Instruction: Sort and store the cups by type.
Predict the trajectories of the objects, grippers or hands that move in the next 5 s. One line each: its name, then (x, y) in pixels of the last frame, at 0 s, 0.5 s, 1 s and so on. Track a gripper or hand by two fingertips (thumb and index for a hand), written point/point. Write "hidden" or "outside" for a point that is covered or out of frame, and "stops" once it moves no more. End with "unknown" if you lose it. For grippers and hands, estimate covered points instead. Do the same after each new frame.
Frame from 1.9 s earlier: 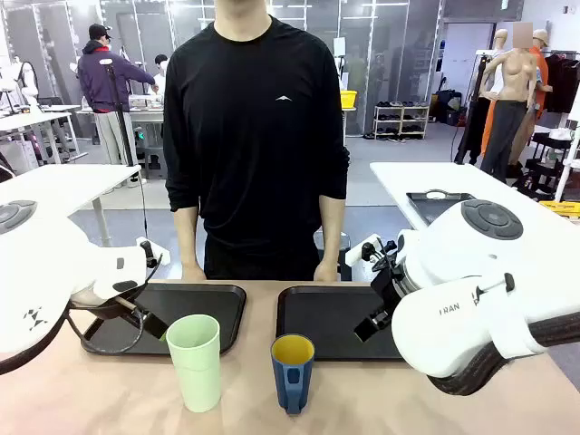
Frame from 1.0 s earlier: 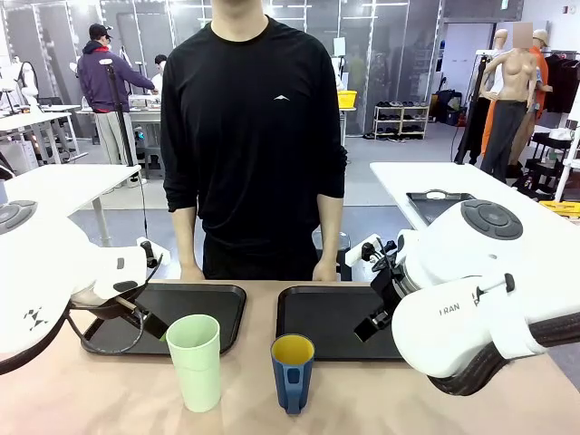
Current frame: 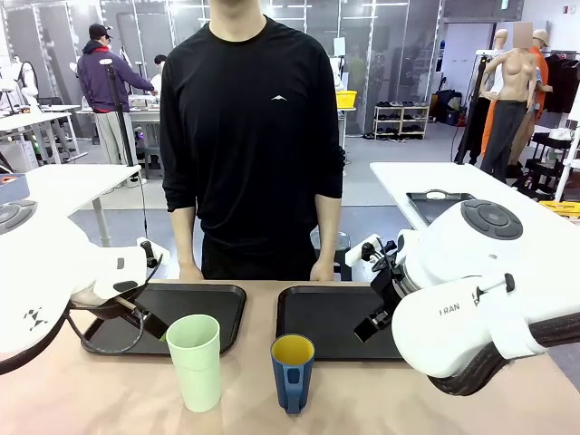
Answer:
hand on the left: (202, 286)/(194, 300) (203, 286)/(195, 300) (205, 286)/(197, 300) (205, 286)/(197, 300) (205, 286)/(196, 300) (204, 286)/(196, 300) (204, 280)/(196, 293) (208, 256)/(200, 270) (219, 242)/(200, 269) (224, 240)/(201, 274) (226, 245)/(202, 279)
hand on the right: (312, 285)/(319, 299) (313, 285)/(321, 299) (314, 286)/(322, 300) (314, 286)/(322, 300) (313, 286)/(321, 300) (312, 286)/(320, 300) (312, 286)/(320, 300) (311, 285)/(319, 298) (310, 280)/(317, 287) (314, 276)/(320, 281) (319, 277)/(324, 283)
robot's left gripper: (164, 336)/(135, 316) (161, 327)/(131, 308) (159, 288)/(123, 272) (164, 290)/(127, 273) (139, 283)/(100, 268) (95, 300)/(54, 295) (92, 305)/(50, 303) stops
robot's right gripper: (391, 312)/(361, 335) (396, 307)/(364, 329) (410, 267)/(369, 289) (418, 264)/(375, 288) (443, 261)/(400, 280) (470, 295)/(428, 300) (464, 302)/(424, 302) stops

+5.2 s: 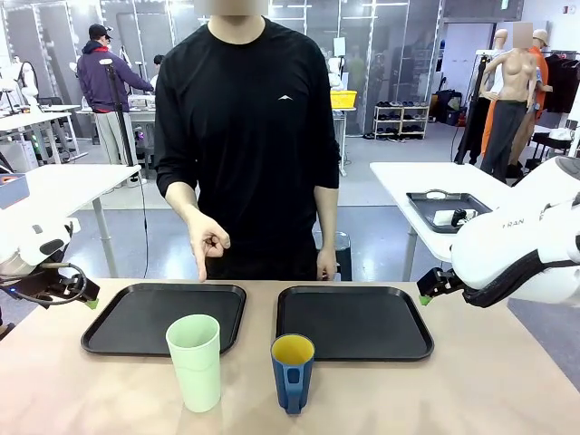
hand on the right: (319, 278)/(326, 285) (326, 282)/(333, 291) stops
robot's left gripper: (93, 305)/(52, 303) (85, 307)/(46, 298) (42, 338)/(33, 306) (31, 348)/(48, 306) (30, 348)/(47, 306) (58, 366)/(78, 326) (98, 382)/(119, 342) (132, 372)/(145, 331) (138, 376)/(151, 337) (140, 376)/(153, 338) (143, 374)/(161, 338)

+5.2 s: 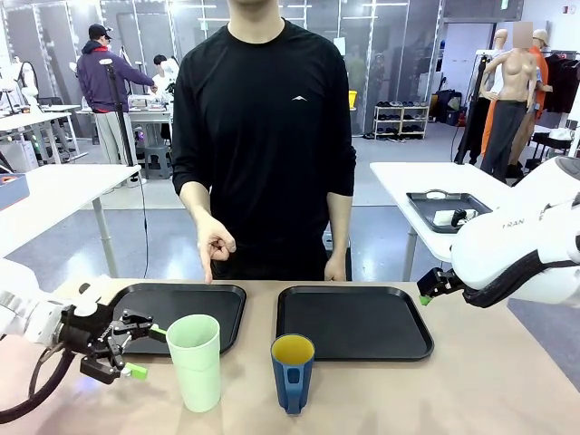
light green plastic cup: (195, 362) (195, 362) (195, 362) (195, 362) (195, 362) (195, 362) (196, 362) (198, 360) (196, 352) (193, 343) (175, 334)
hand on the left: (233, 251)/(208, 283) (234, 251)/(209, 284) (234, 251)/(208, 284) (236, 251)/(211, 284) (236, 252)/(211, 284) (236, 253)/(211, 286) (235, 254)/(210, 287) (235, 251)/(212, 283) (225, 262)/(209, 287) (212, 278)/(205, 294) (207, 284)/(203, 298)
robot's left gripper: (147, 375)/(168, 339) (156, 377)/(178, 342) (171, 380)/(194, 347) (174, 384)/(199, 351) (176, 391)/(203, 358) (186, 392)/(213, 359) (194, 395)/(223, 362) (202, 386)/(222, 363) (212, 378)/(219, 371) (197, 378)/(222, 350) (173, 357)/(199, 328)

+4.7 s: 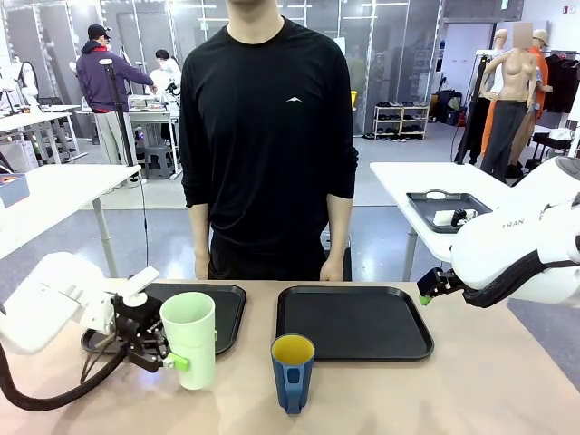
light green plastic cup: (191, 339) (165, 331) (159, 330) (159, 331) (159, 331) (159, 331) (157, 328) (152, 312) (149, 286) (150, 279) (152, 283)
hand on the left: (208, 284)/(204, 297) (207, 284)/(203, 298) (207, 285)/(203, 298) (200, 243)/(192, 252) (195, 203)/(170, 229) (193, 238)/(169, 271) (197, 240)/(176, 273) (208, 239)/(186, 271) (217, 238)/(193, 270) stops
hand on the right: (321, 285)/(329, 297) (322, 285)/(330, 297) (322, 285)/(330, 297) (323, 286)/(331, 298) (318, 285)/(326, 295) (313, 276)/(320, 281) (312, 277)/(320, 283) (312, 281)/(321, 289) (319, 283)/(328, 293) stops
robot's left gripper: (191, 367)/(216, 339) (162, 356)/(188, 327) (158, 359)/(184, 329) (158, 359)/(184, 329) (158, 359)/(184, 329) (158, 359)/(184, 329) (158, 359)/(184, 329) (152, 338)/(174, 310) (153, 304)/(167, 281) (158, 298)/(171, 275) (159, 300)/(171, 278)

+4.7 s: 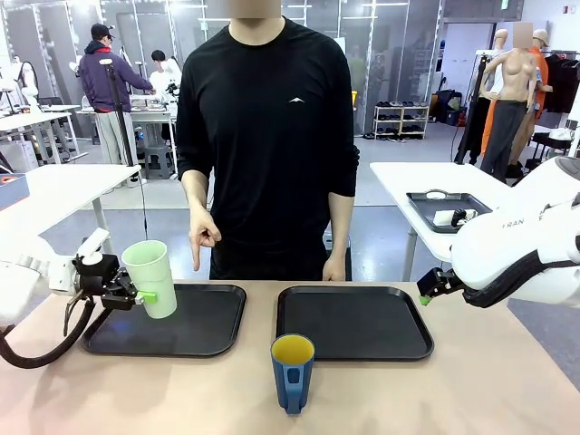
light green plastic cup: (151, 278) (152, 286) (153, 291) stops
hand on the left: (219, 239)/(196, 270) (218, 240)/(195, 271) (217, 241)/(194, 271) (216, 242)/(193, 271) (216, 242)/(192, 272) (211, 256)/(195, 280) (207, 271)/(197, 287) (205, 282)/(199, 294) stops
robot's left gripper: (158, 298)/(171, 275) (159, 305)/(172, 283) (160, 311)/(172, 289) (158, 312)/(172, 289) (157, 313)/(170, 289) (146, 311)/(160, 288) (127, 312)/(140, 289) (111, 310)/(125, 285) stops

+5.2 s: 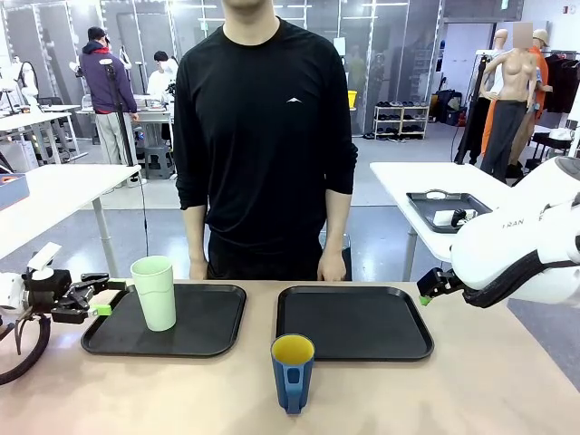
hand on the left: (207, 284)/(200, 296) (206, 284)/(200, 296) (203, 284)/(198, 296) (197, 280)/(192, 293) (195, 278)/(189, 292) (198, 279)/(193, 293) (206, 283)/(201, 296) stops
hand on the right: (319, 279)/(329, 285) (316, 280)/(326, 285) (318, 53)/(337, 48) (282, 201)/(303, 233) (274, 235)/(296, 274) (275, 240)/(295, 279) (277, 243)/(294, 282) (276, 243)/(293, 282) (275, 241)/(292, 281) stops
robot's left gripper: (112, 311)/(125, 286) (112, 311)/(125, 286) (112, 311)/(125, 286) (112, 311)/(125, 286) (112, 311)/(125, 286) (112, 310)/(125, 286) (111, 311)/(125, 287) (92, 332)/(106, 305) (73, 356)/(85, 323) (58, 371)/(68, 339) (58, 371)/(69, 339)
robot's right gripper: (464, 300)/(423, 301) (464, 300)/(423, 301) (464, 300)/(423, 301) (464, 300)/(423, 301) (464, 300)/(423, 301) (464, 300)/(423, 301) (466, 299)/(426, 301) (474, 292)/(444, 312) (477, 286)/(454, 313) (465, 294)/(449, 322) (462, 296)/(451, 327)

